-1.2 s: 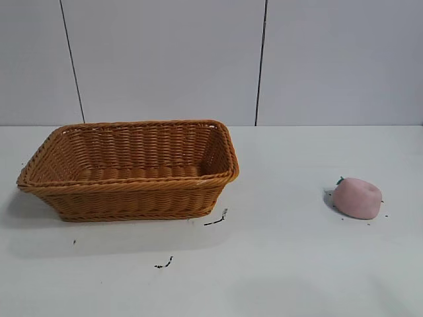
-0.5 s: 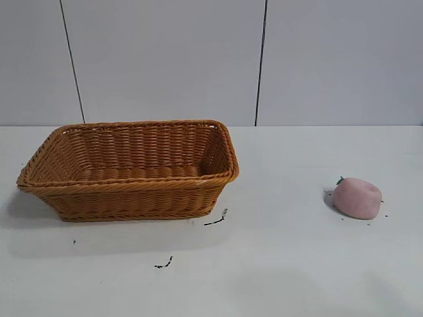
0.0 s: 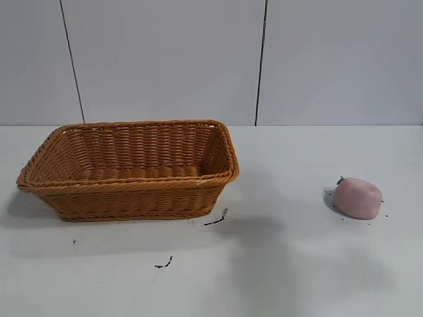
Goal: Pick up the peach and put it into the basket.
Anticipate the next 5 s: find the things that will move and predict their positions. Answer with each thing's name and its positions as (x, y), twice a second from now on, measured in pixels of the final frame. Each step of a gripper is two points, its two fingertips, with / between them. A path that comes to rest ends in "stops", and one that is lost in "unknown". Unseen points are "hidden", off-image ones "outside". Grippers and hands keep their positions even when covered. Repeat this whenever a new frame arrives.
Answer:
pink plush peach: (357, 198) (357, 198) (357, 198) (363, 197) (368, 118) (274, 77) (190, 91) (153, 156) (154, 171) stops
black robot gripper: outside (372, 137)/(422, 140) (340, 192)/(401, 193) (357, 201)/(381, 194) (364, 121)/(385, 110) (270, 80)/(289, 67) (187, 94)/(205, 82) (142, 155)/(174, 141) (140, 135)/(194, 123) (205, 88)/(259, 84) (303, 86)/(356, 87)

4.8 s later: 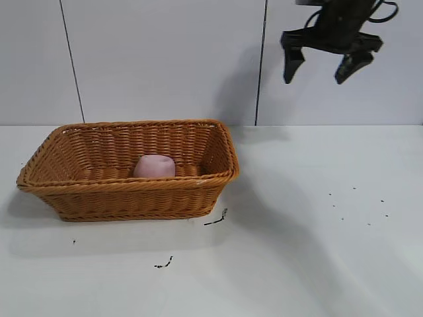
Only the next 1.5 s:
black robot gripper: (288, 83)/(339, 83) (327, 88)/(382, 90) (376, 40)/(415, 42) outside

